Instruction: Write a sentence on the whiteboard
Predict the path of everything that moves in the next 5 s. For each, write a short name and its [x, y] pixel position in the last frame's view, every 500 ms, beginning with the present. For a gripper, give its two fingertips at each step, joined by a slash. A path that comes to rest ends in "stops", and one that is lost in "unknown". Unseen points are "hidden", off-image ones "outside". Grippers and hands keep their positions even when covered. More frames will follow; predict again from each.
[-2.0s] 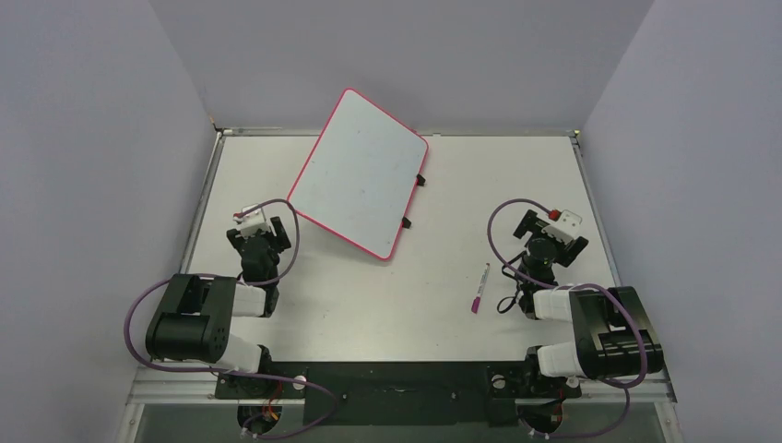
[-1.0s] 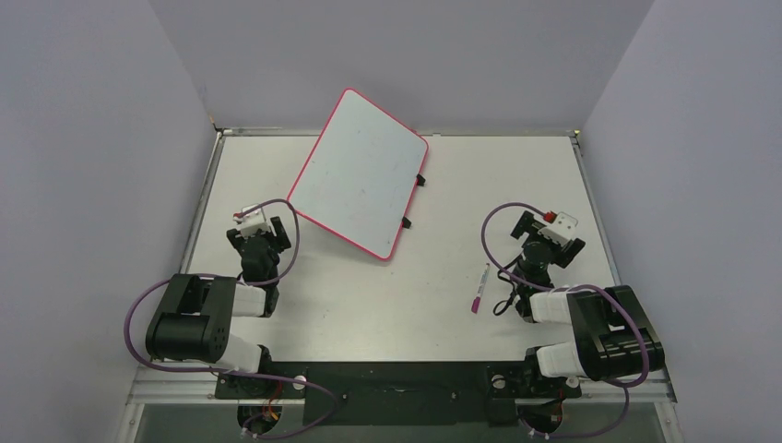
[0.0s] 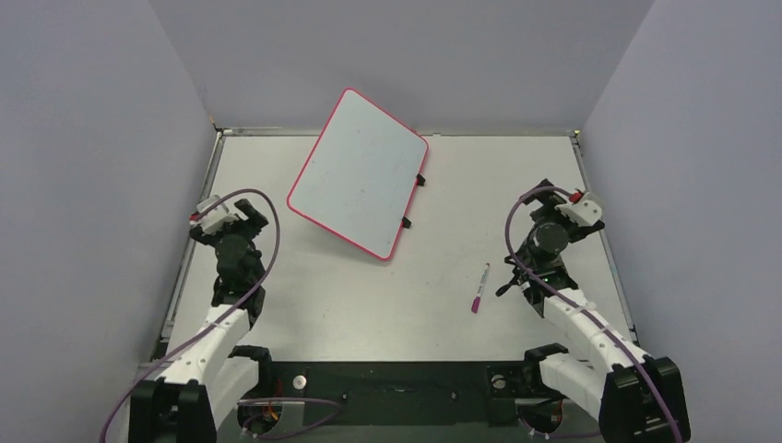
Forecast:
white marker pen: [481, 286] [481, 286] [481, 286] [481, 286] [481, 286] [477, 285] [476, 278] [467, 241] [464, 225] [461, 211] [462, 204]
magenta marker cap: [475, 305] [475, 305] [475, 305] [475, 305] [475, 305] [473, 304] [469, 297] [456, 259] [450, 243] [447, 231] [447, 224]
robot's left gripper: [216, 216]/[244, 199] [214, 229]/[236, 209] [221, 236]/[241, 218] [224, 237]/[241, 221] [231, 236]/[247, 223] [237, 235]/[252, 223] [263, 231]/[278, 224] [326, 222]/[338, 225] [379, 209]/[388, 217] [413, 209]/[422, 220] [437, 220]/[444, 232]
robot's right gripper: [547, 181]/[581, 207] [526, 171]/[552, 193] [469, 236]/[501, 252] [459, 253]/[487, 267] [468, 269]/[487, 278] [477, 276]/[482, 278] [476, 273]/[479, 274] [471, 228]/[474, 230] [472, 205]/[474, 207] [467, 198]/[469, 201] [469, 192]/[471, 194]

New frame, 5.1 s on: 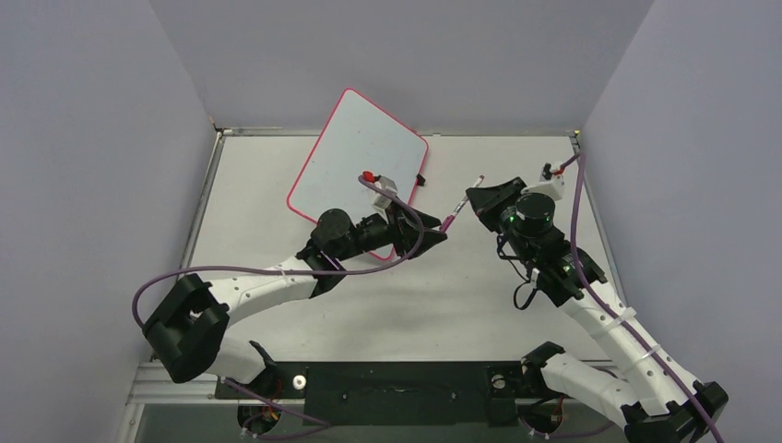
white marker pen: [462, 203] [463, 200] [462, 198] [454, 202] [447, 217] [444, 226] [441, 229] [441, 230] [440, 232] [440, 234] [467, 228]
magenta marker cap: [447, 223] [447, 219] [445, 217] [436, 221] [428, 230] [421, 237] [417, 240] [416, 241] [415, 242] [414, 243] [421, 244]
robot's left gripper: [440, 220]/[446, 232] [447, 217]/[454, 228] [448, 217]/[450, 220] [440, 222]/[442, 226] [432, 229]/[434, 233] [425, 236]/[426, 241] stops
robot's right gripper: [469, 191]/[471, 193] [467, 189]/[469, 191] [464, 191]/[467, 193] [443, 206]/[450, 208] [427, 224]/[433, 225] [424, 231]/[431, 231] [423, 233]/[428, 233] [424, 232]/[429, 232] [421, 236]/[425, 236] [422, 238]/[424, 238] [427, 235]/[429, 236]

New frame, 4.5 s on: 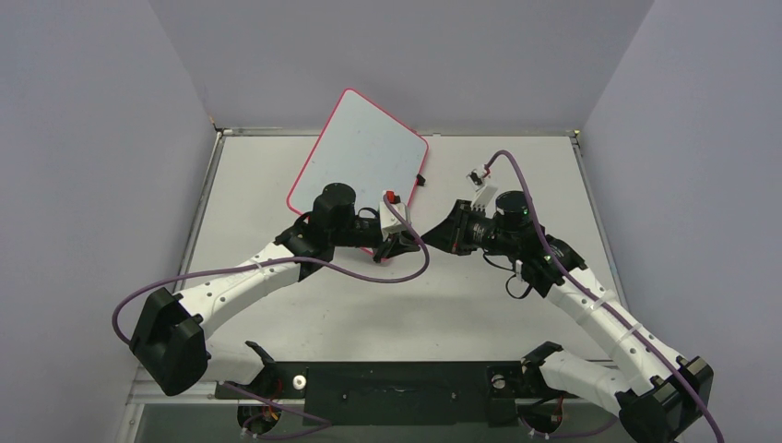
white marker pen: [440, 234] [468, 228] [496, 223] [533, 217] [550, 223] [553, 224] [552, 226] [551, 228] stops
magenta marker cap: [414, 244] [421, 244] [428, 244] [451, 244] [472, 241] [496, 245] [505, 245] [510, 244] stops
robot's left gripper: [420, 241]/[421, 247] [422, 238]/[423, 244] [419, 237]/[421, 242] [453, 243]/[456, 246] [474, 236]/[478, 237] [472, 235]/[483, 239] [451, 195]/[464, 199] [343, 127]/[357, 125] [320, 118]/[332, 115] [321, 118]/[333, 116] [343, 121]/[352, 119]
robot's right gripper: [422, 238]/[424, 238] [427, 235]/[430, 236] [464, 222]/[467, 224] [521, 211]/[525, 214] [540, 218]/[543, 221] [545, 216]/[548, 219] [543, 217]/[547, 219] [542, 218]/[546, 220] [538, 221]/[542, 223] stops

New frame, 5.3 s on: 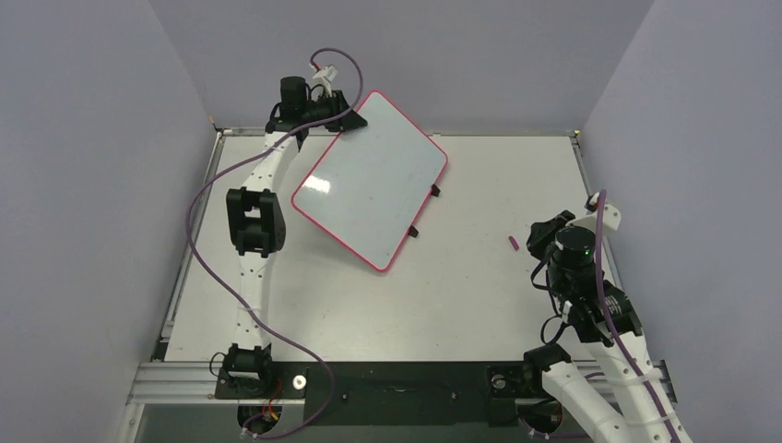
red-framed whiteboard: [373, 179] [393, 202] [402, 210] [402, 210] [402, 212] [402, 213] [402, 213] [402, 213] [400, 204] [397, 191] [403, 164]
robot's left gripper: [362, 122]/[367, 122] [404, 141]/[407, 142] [415, 146]/[423, 149] [386, 134]/[397, 136] [364, 160]/[375, 162] [358, 147]/[370, 150] [357, 161]/[367, 164] [365, 177]/[370, 179] [375, 179]/[376, 179] [370, 154]/[372, 154] [370, 139]/[372, 139]

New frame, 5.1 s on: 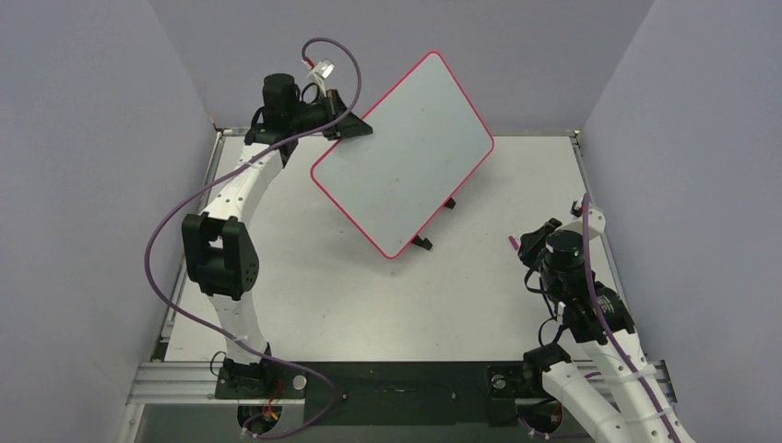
red-framed whiteboard: [406, 155] [396, 161] [401, 171] [400, 181] [410, 182] [409, 182] [404, 183] stops
white marker pen: [536, 241] [535, 241] [534, 242] [535, 242] [533, 242] [484, 226] [407, 198] [369, 182] [366, 179] [364, 179] [359, 183]
robot's left gripper: [370, 128]/[371, 127] [364, 134]/[366, 134] [372, 144]/[374, 143] [374, 152]/[376, 152] [390, 150]/[392, 150] [386, 151]/[387, 152] [376, 151]/[378, 151] stops
robot's right gripper: [524, 237]/[527, 239] [523, 237]/[526, 239] [522, 239]/[526, 241] [523, 239]/[527, 241] [521, 239]/[525, 240] [471, 219]/[474, 220] [390, 191]/[393, 190] [355, 175]/[358, 174] [356, 171]/[359, 170] [353, 171]/[356, 171] [348, 176]/[352, 176]

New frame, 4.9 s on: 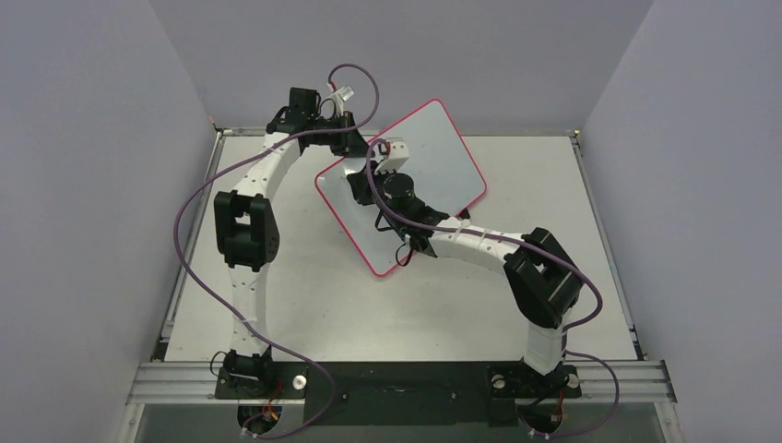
white marker pen: [359, 182] [355, 189] [358, 201] [370, 197] [372, 191] [366, 179] [363, 184] [366, 191] [369, 197] [369, 188] [365, 183]
robot's right gripper: [349, 176]/[352, 176] [343, 181]/[346, 180] [349, 196]/[353, 195] [363, 187]/[367, 186] [363, 184]/[367, 183] [357, 168]/[361, 167] [355, 175]/[359, 175] [353, 178]/[357, 177] [360, 188]/[363, 187] [363, 181]/[367, 180] [356, 174]/[360, 174]

